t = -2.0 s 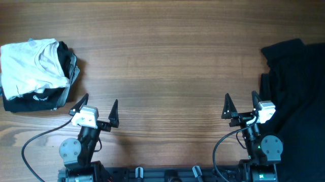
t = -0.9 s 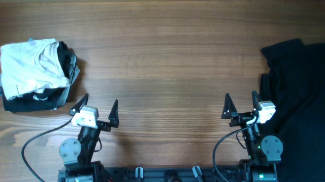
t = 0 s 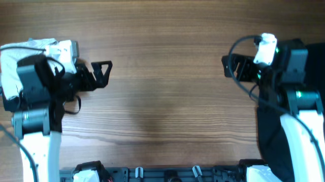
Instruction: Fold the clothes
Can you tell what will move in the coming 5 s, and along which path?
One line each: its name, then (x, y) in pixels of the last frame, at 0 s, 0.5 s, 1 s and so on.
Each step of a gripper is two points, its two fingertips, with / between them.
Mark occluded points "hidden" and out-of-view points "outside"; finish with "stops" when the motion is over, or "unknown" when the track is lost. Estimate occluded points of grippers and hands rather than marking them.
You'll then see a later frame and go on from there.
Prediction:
black polo shirt: (310, 112) (309, 111) (297, 101) (229, 95) (229, 95) (222, 94) (191, 93) (189, 92) (216, 91) (214, 89) (204, 89)
robot's left gripper: (85, 65)/(110, 64) (89, 65)/(112, 63) (91, 66)/(111, 64) (84, 60)/(106, 59) (155, 73)/(167, 79) (141, 77)/(141, 77) (97, 71)/(107, 67) (115, 64)/(126, 64) (136, 60)/(150, 63) (138, 66)/(152, 70) (139, 70)/(152, 74)
robot's right gripper: (223, 59)/(247, 61) (260, 79)/(271, 90) (219, 71)/(220, 71) (163, 74)/(176, 70) (215, 61)/(230, 65) (223, 64)/(239, 68) (249, 91)/(261, 100) (273, 100)/(273, 100) (297, 66)/(304, 80) (318, 72)/outside (299, 65)/(306, 85)

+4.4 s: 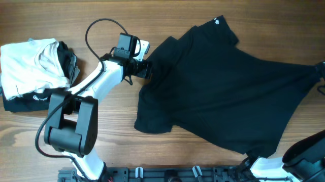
black polo shirt: (216, 89) (206, 89) (197, 89) (185, 88) (167, 85) (168, 85) (196, 84) (186, 83) (177, 81) (167, 79) (185, 81)
robot's left gripper: (138, 65)/(152, 69) (137, 69)/(152, 74) (142, 65)/(154, 69) (96, 67)/(97, 66) (116, 63)/(130, 61) (120, 68)/(134, 66) (130, 54)/(138, 56) (121, 60)/(122, 60) (96, 56)/(107, 54) (89, 52)/(104, 49) (90, 52)/(106, 48)
robot's right gripper: (323, 67)/outside (291, 60)/(300, 77) (285, 41)/(296, 53) (279, 54)/(294, 72) (244, 63)/(255, 72) (258, 72)/(258, 73) (282, 46)/(297, 63) (241, 78)/(259, 92) (236, 99)/(239, 102) (239, 97)/(248, 106) (274, 95)/(278, 100)

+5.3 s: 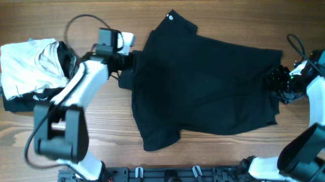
black polo shirt: (197, 83) (187, 83) (182, 84) (190, 90) (191, 91) (191, 91) (191, 91) (191, 91) (191, 91) (172, 86) (153, 80)
robot's left gripper: (132, 60)/(135, 61) (108, 68)/(108, 68) (102, 60)/(109, 58) (121, 66)/(127, 66) (129, 53)/(135, 54) (108, 61)/(109, 61) (127, 57)/(132, 57) (143, 64)/(145, 65) (142, 67)/(145, 68) (142, 61)/(147, 61) (88, 56)/(88, 56)
robot's right gripper: (263, 77)/(274, 92) (277, 85)/(290, 103) (240, 105)/(250, 115) (256, 119)/(270, 137) (246, 85)/(258, 98) (265, 92)/(274, 103) (293, 87)/(302, 106) (266, 68)/(269, 72) (271, 57)/(279, 71) (273, 50)/(284, 65) (240, 89)/(251, 99)

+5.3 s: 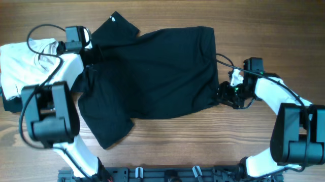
black polo shirt: (146, 77) (151, 79) (164, 84) stops
robot's left gripper: (96, 56)/(99, 55) (101, 52)/(105, 51) (105, 53)/(111, 52) (126, 74)/(134, 74) stops
robot's right gripper: (213, 97)/(221, 101) (239, 111)/(239, 111) (243, 59)/(253, 67) (220, 59)/(228, 64) (221, 56)/(222, 57) (225, 65)/(228, 68) (248, 59)/(250, 60) (230, 48)/(235, 52) (227, 49)/(230, 52) (231, 45)/(233, 47) (228, 48)/(228, 48)

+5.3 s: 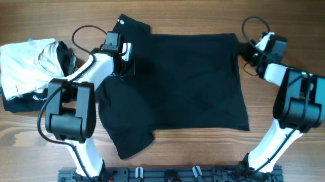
black polo shirt: (165, 84) (166, 84) (165, 84) (167, 84) (170, 85) (171, 85) (171, 85) (171, 85) (171, 85) (171, 84) (173, 81)
robot's left gripper: (127, 72)/(135, 72) (127, 72)/(135, 72) (122, 72)/(133, 72) (104, 70)/(117, 69) (100, 71)/(114, 68) (108, 92)/(113, 90) (99, 90)/(99, 90) (113, 112)/(120, 108) (128, 150)/(140, 144) (142, 156)/(142, 156) (137, 124)/(137, 124)
robot's right gripper: (239, 45)/(239, 45) (246, 30)/(247, 31) (257, 34)/(263, 47) (243, 105)/(254, 117) (246, 118)/(246, 118) (256, 117)/(256, 118) (256, 116)/(256, 117) (256, 116)/(256, 117) (256, 116)/(256, 116) (256, 116)/(256, 116) (251, 108)/(251, 108)

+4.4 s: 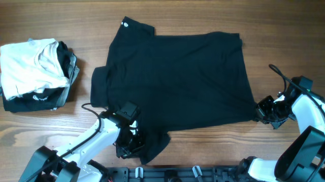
black polo shirt: (171, 85) (173, 82) (174, 77) (175, 72) (176, 70) stops
robot's left gripper: (141, 156)/(143, 155) (136, 135)/(137, 135) (136, 102)/(136, 102) (132, 91)/(132, 91) (122, 88)/(122, 88) (127, 81)/(127, 81) stops
robot's right gripper: (256, 116)/(256, 116) (251, 108)/(251, 109) (250, 109)/(250, 109) (247, 96)/(247, 96) (248, 112)/(249, 113) (252, 92)/(253, 94) (247, 99)/(252, 107) (245, 97)/(247, 101) (249, 89)/(249, 90) (242, 98)/(246, 104) (242, 100)/(242, 100)

